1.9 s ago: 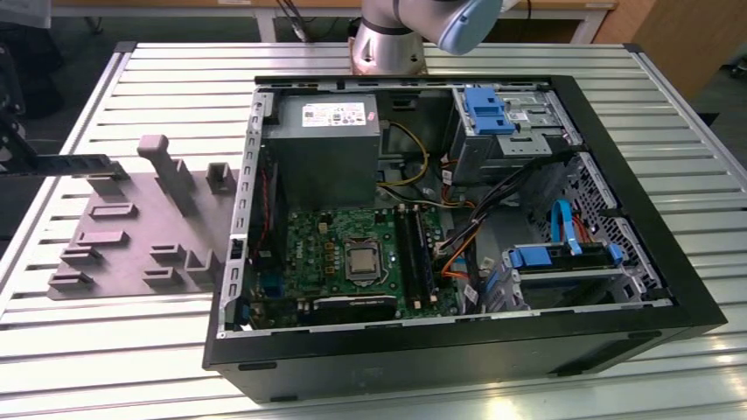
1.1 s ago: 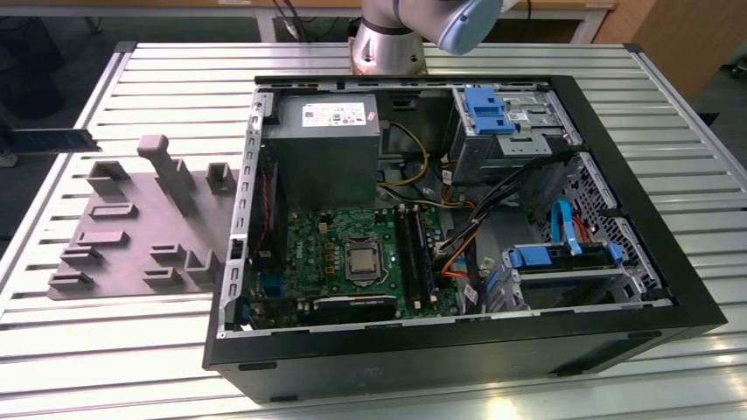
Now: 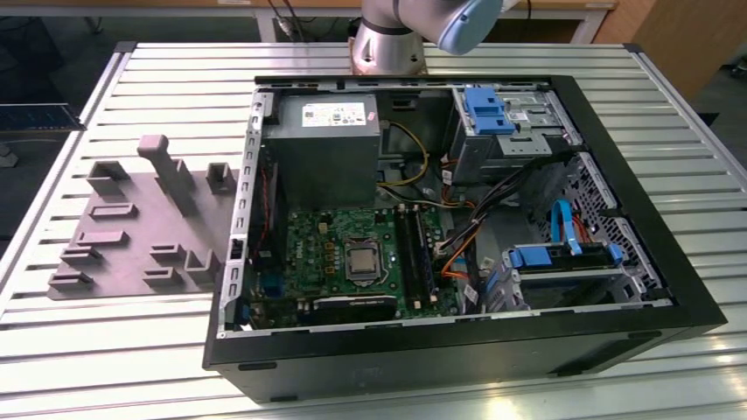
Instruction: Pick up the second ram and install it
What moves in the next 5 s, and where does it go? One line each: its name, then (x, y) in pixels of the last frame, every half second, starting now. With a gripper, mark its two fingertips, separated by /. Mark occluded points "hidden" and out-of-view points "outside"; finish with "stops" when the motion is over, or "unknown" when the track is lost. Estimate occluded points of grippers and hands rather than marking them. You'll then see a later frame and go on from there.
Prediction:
blue RAM stick: (0, 118) (0, 117) (5, 117) (17, 117) (29, 117) (41, 117) (56, 116) (72, 116) (88, 116) (103, 116) (120, 115)
gripper: outside outside outside (11, 135)/(9, 138) (23, 134)/(21, 138) (35, 134)/(33, 137) (51, 133)/(50, 136) (66, 132)/(64, 136) (80, 132)/(79, 135) (96, 131)/(95, 134) (113, 130)/(111, 134)

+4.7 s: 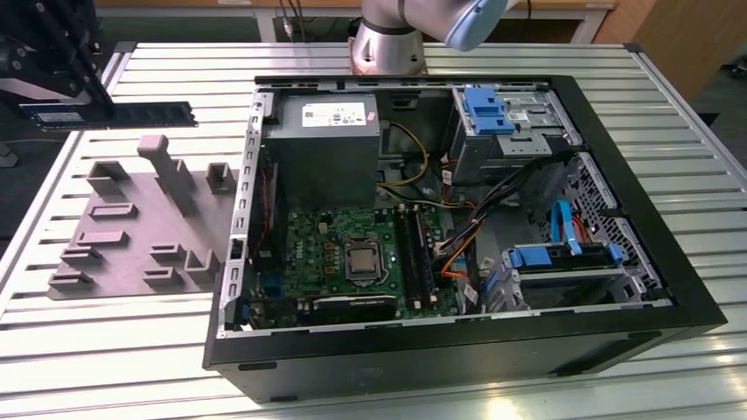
blue RAM stick: (110, 115) (126, 115) (143, 114) (161, 114) (179, 113) (195, 113) (211, 113) (230, 113) (252, 112) (278, 112) (298, 111)
gripper: (103, 131)/(101, 134) (119, 130)/(118, 133) (136, 129)/(135, 133) (151, 128)/(150, 132) (167, 128)/(166, 131) (184, 127)/(183, 130) (201, 126)/(200, 130) (222, 125)/(221, 129) (244, 124)/(243, 128) (266, 123)/(266, 127) (287, 122)/(287, 126)

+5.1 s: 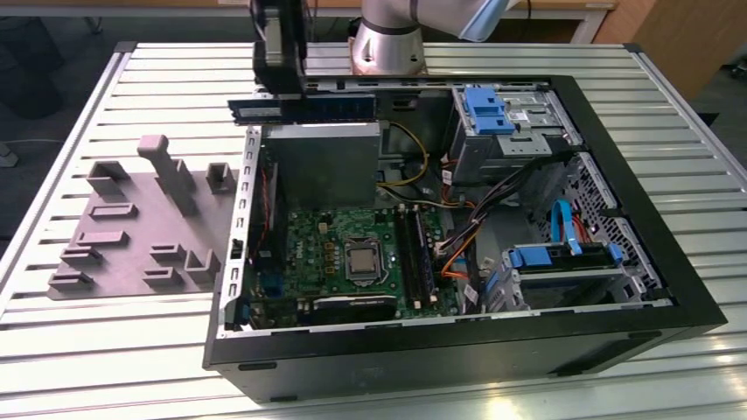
blue RAM stick: (302, 111) (324, 110) (345, 110) (367, 110) (386, 110) (405, 110) (419, 109) stops
gripper: (291, 122)/(291, 125) (312, 121)/(312, 125) (332, 120)/(332, 124) (353, 119)/(354, 123) (375, 118)/(375, 122) (396, 117)/(396, 121) (411, 117)/(412, 120) stops

